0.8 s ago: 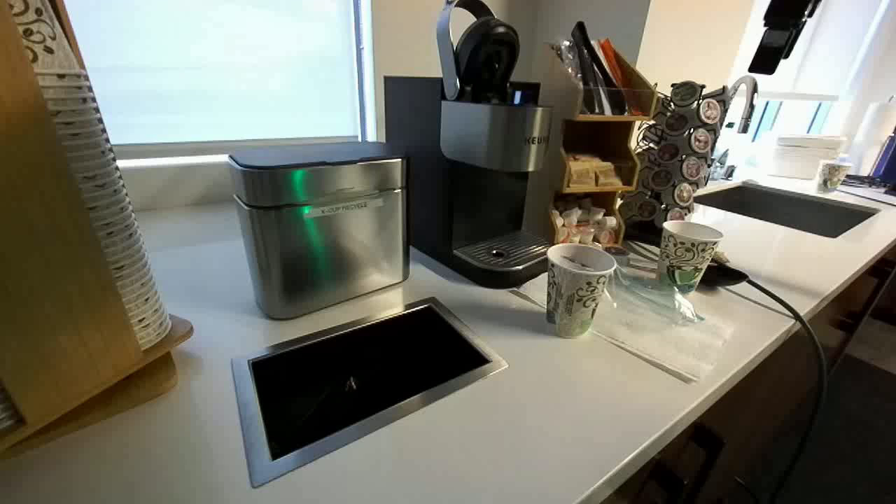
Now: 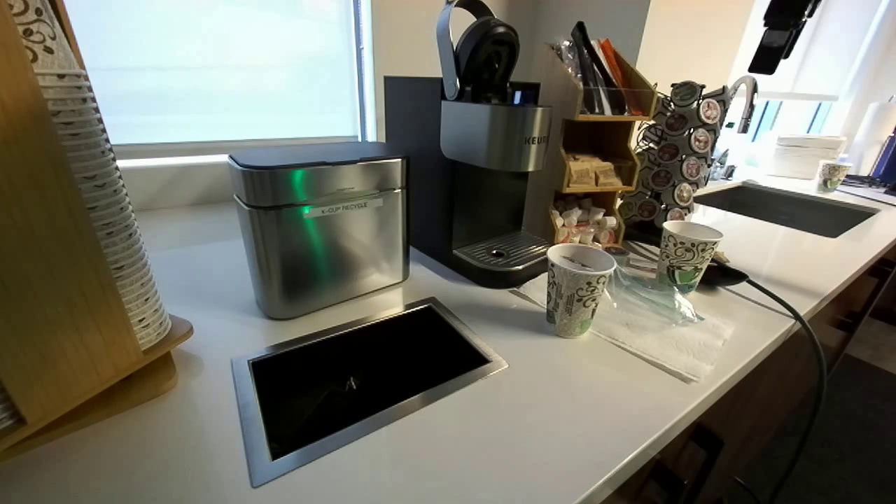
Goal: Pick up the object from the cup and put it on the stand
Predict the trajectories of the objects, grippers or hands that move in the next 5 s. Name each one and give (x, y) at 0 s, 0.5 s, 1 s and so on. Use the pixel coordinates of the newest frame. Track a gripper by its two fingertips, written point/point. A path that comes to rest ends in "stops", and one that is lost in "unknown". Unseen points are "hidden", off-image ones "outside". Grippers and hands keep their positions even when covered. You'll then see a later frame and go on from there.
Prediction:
gripper: (776, 57)/(761, 73) (776, 57)/(761, 72) (732, 86)/(712, 99) (722, 102)/(702, 113) (684, 189)/(667, 211) (660, 209)/(646, 243) (621, 221)/(608, 255) (608, 225)/(593, 259) (598, 226)/(582, 257) (586, 231)/(571, 262) (582, 240)/(569, 269)

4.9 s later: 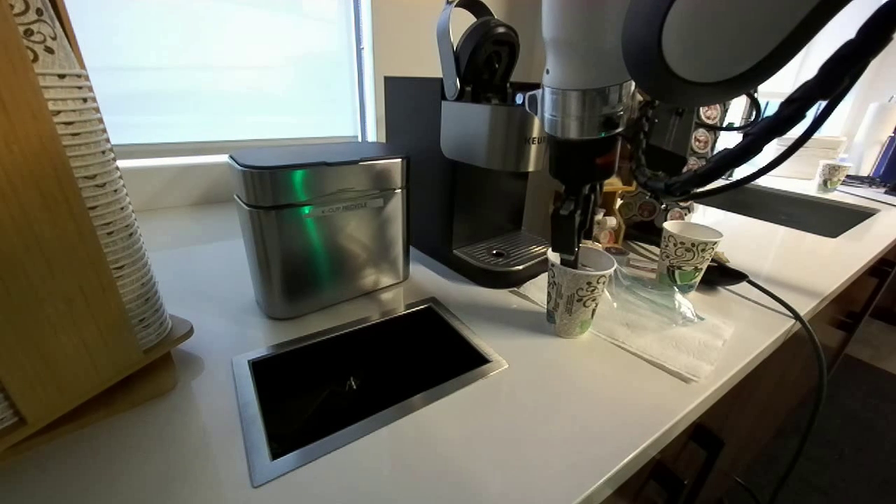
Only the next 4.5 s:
white coffee pod: (578, 277) (577, 274) (576, 270) (577, 262) (586, 215) (629, 148) (659, 88) (668, 39) (655, 38) (625, 50)
gripper: (582, 238)/(569, 267) (575, 251)/(569, 264) (567, 253)/(566, 254) (569, 246)/(569, 248) (575, 207)/(574, 209) (635, 106)/(634, 107) (658, 79)/(657, 81) (670, 8)/(669, 10) (661, 13)/(660, 15) (621, 36)/(621, 37)

